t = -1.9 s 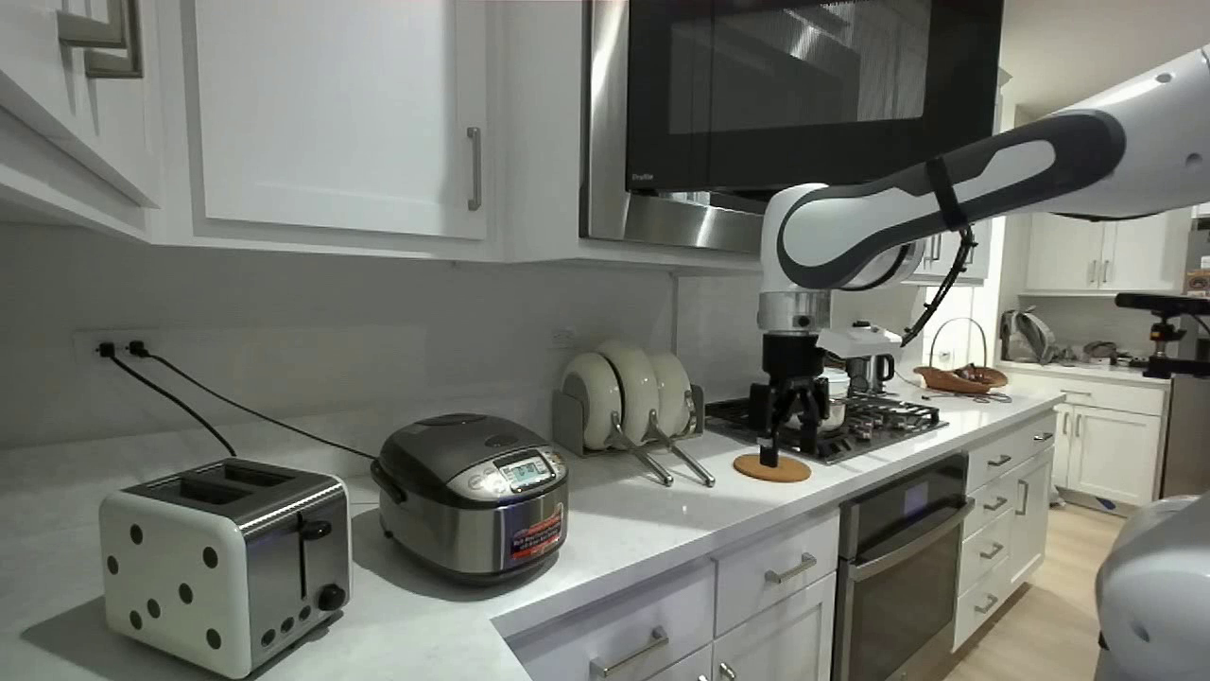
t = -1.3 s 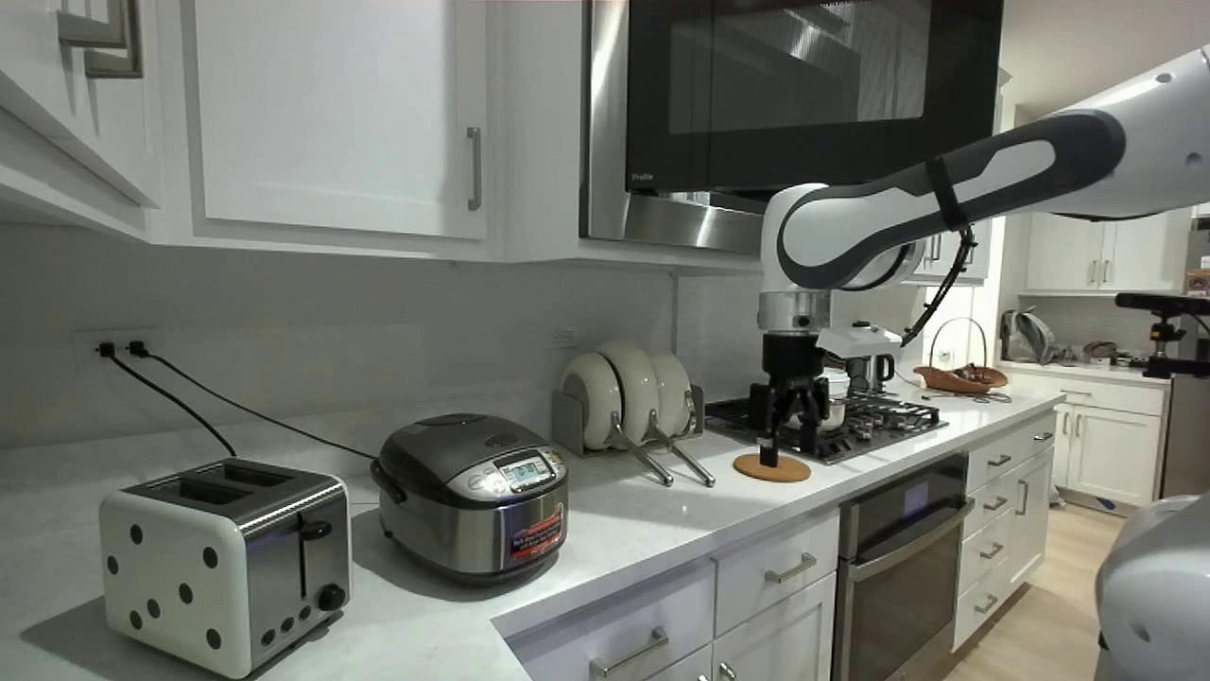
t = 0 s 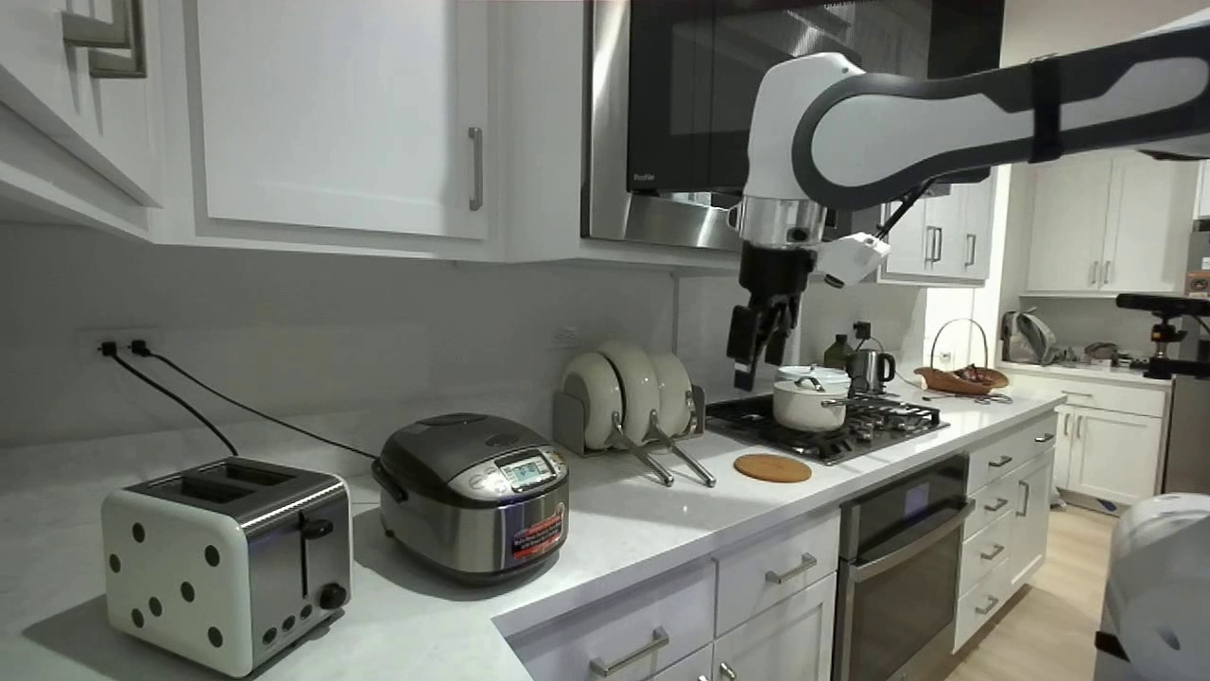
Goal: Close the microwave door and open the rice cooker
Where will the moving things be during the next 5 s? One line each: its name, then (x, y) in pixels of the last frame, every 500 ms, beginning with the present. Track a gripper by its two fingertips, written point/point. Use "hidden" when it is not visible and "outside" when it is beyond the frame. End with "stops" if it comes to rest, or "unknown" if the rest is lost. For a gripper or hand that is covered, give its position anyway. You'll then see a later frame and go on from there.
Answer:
gripper: (769, 362)/(742, 385) (771, 285)/(740, 315) (777, 221)/(733, 252) (801, 181)/(746, 211) (835, 132)/(772, 163) (876, 121)/(816, 146) (879, 127)/(859, 134) (887, 129)/(886, 129) (899, 154)/(899, 154) (883, 182)/(883, 182) (884, 174)/(883, 174)

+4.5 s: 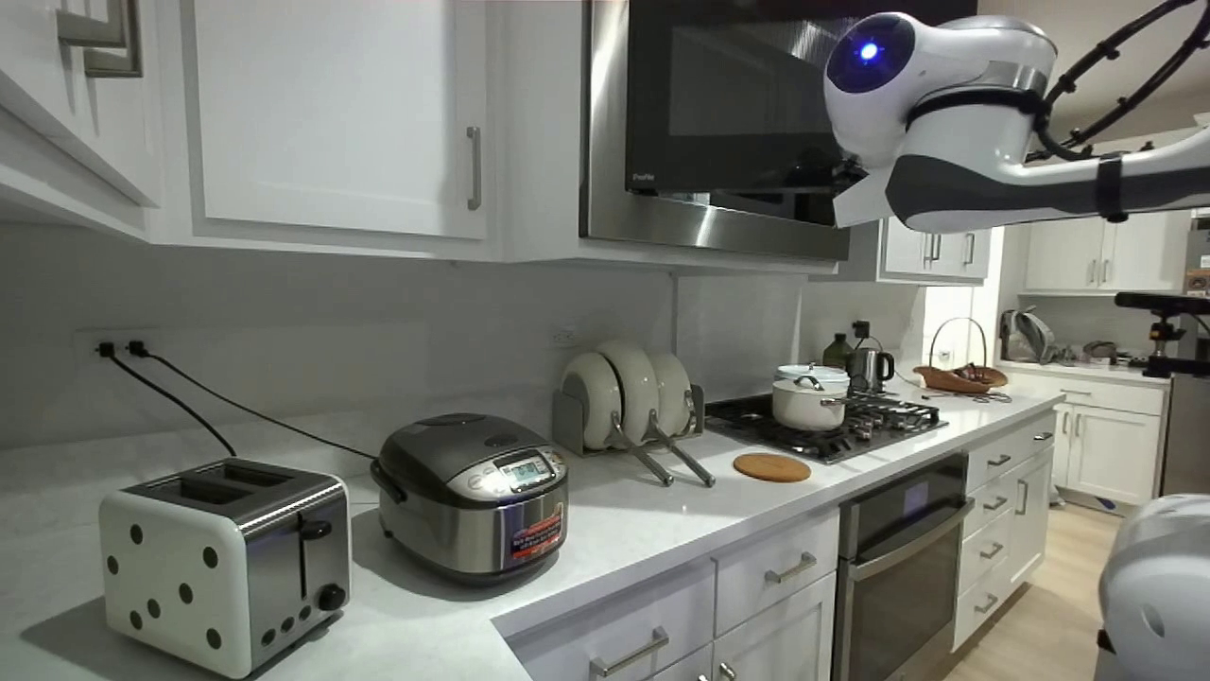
black microwave door: (798, 93) (790, 94) (782, 96) (774, 98) (763, 102) (750, 106) (735, 112) (728, 114) stops
gripper: (882, 182)/(881, 182) (884, 174)/(884, 174) (886, 170)/(886, 170) (873, 175)/(872, 175) (859, 177)/(859, 177) (845, 184)/(844, 184) (818, 197)/(818, 197) (800, 197)/(799, 197) stops

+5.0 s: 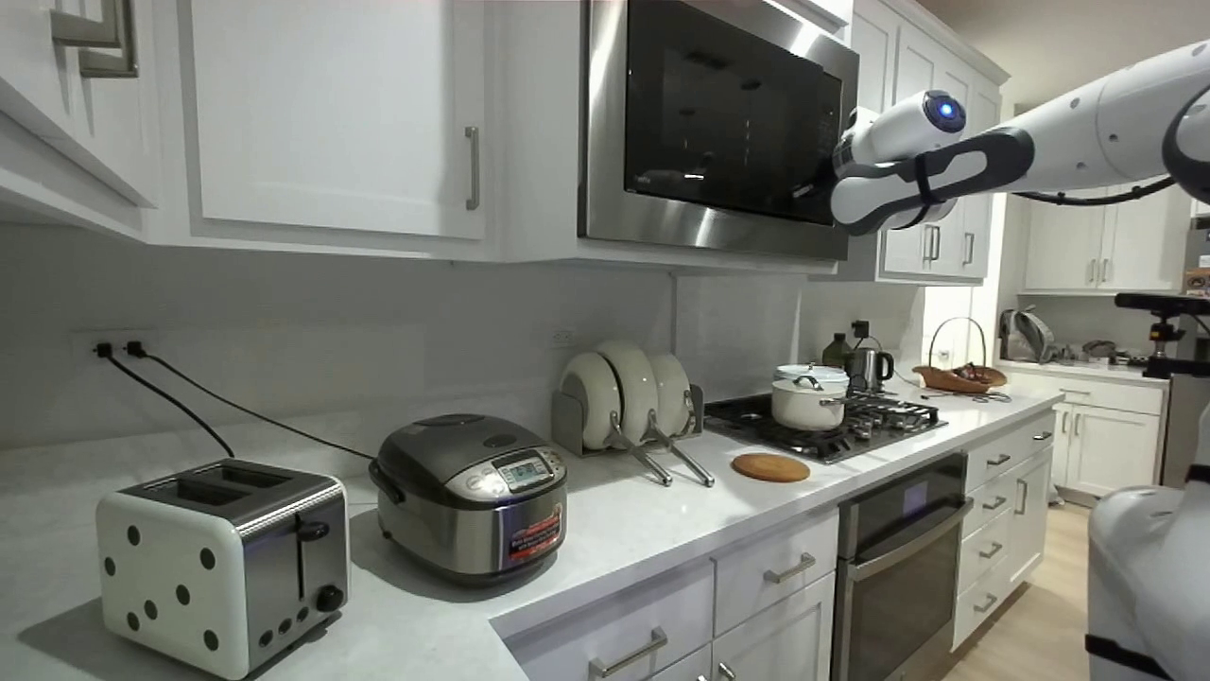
gripper: (794, 199)/(794, 199) (789, 200)/(789, 201) (788, 202)/(788, 202) (788, 201)/(787, 201) (779, 204)/(779, 204) (763, 206)/(763, 206) (772, 212)/(772, 212) (774, 211)/(767, 214) (809, 202)/(780, 215) (828, 217)/(785, 222) (847, 241)/(804, 239)

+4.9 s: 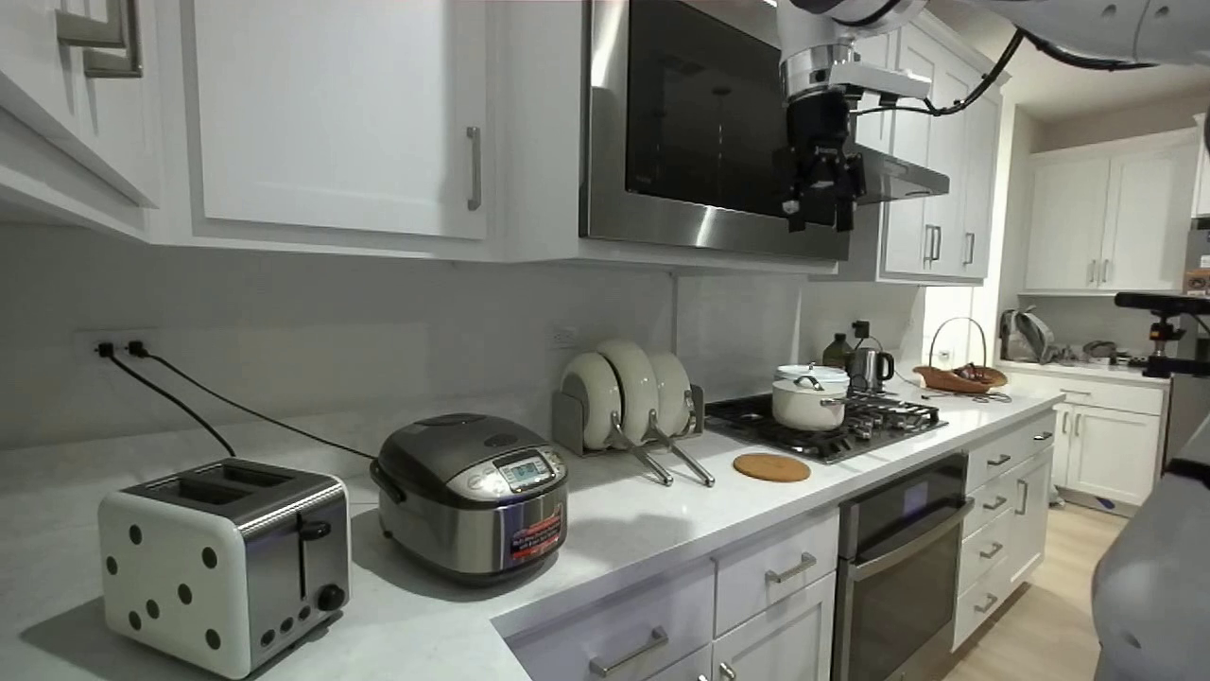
gripper: (842, 233)/(799, 233) (848, 271)/(809, 266) (809, 321)/(781, 319) (746, 356)/(723, 360) (673, 378)/(646, 390) (634, 386)/(601, 401) (611, 387)/(582, 399) (585, 395)/(577, 398) (556, 392)/(556, 392) (526, 406)/(526, 406) (508, 427)/(508, 427)

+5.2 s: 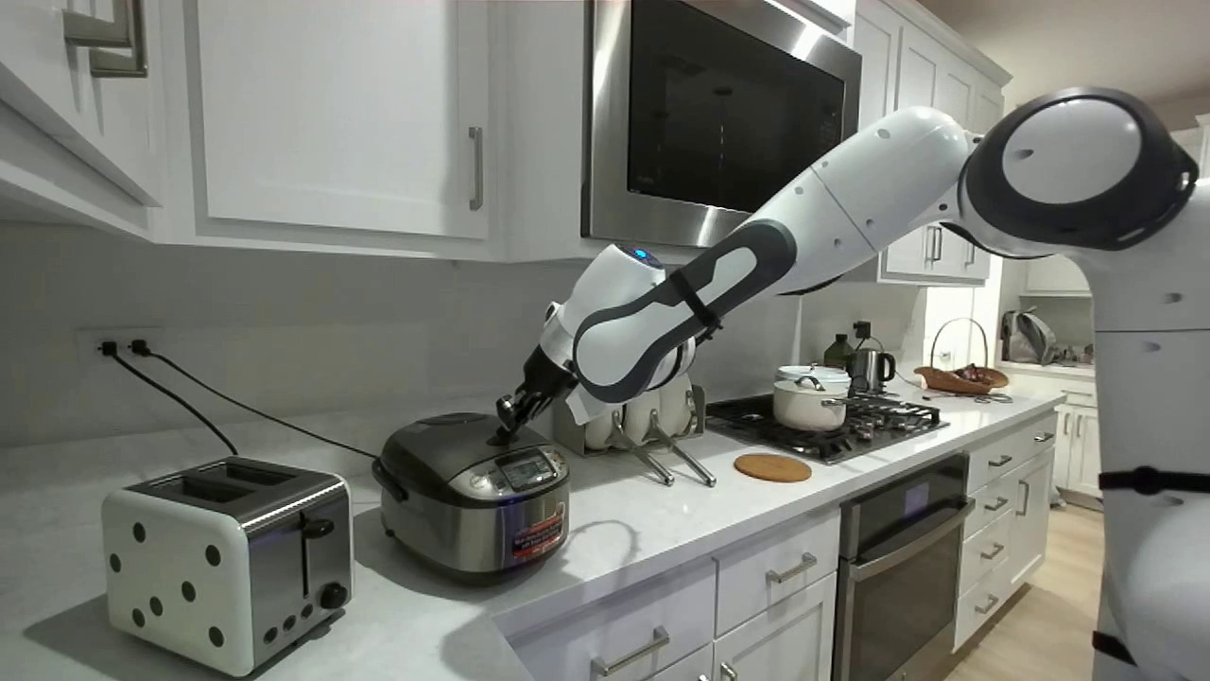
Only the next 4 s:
dark rice cooker lid: (459, 445) (459, 445) (459, 445) (459, 445) (463, 427) (448, 390) (435, 371) stops
gripper: (506, 433)/(505, 433) (501, 433)/(501, 434) (502, 433)/(501, 433) (502, 435)/(501, 435) (501, 412)/(501, 412) (513, 350)/(513, 350) (522, 305)/(522, 305) (571, 275)/(571, 275) (645, 280)/(645, 280)

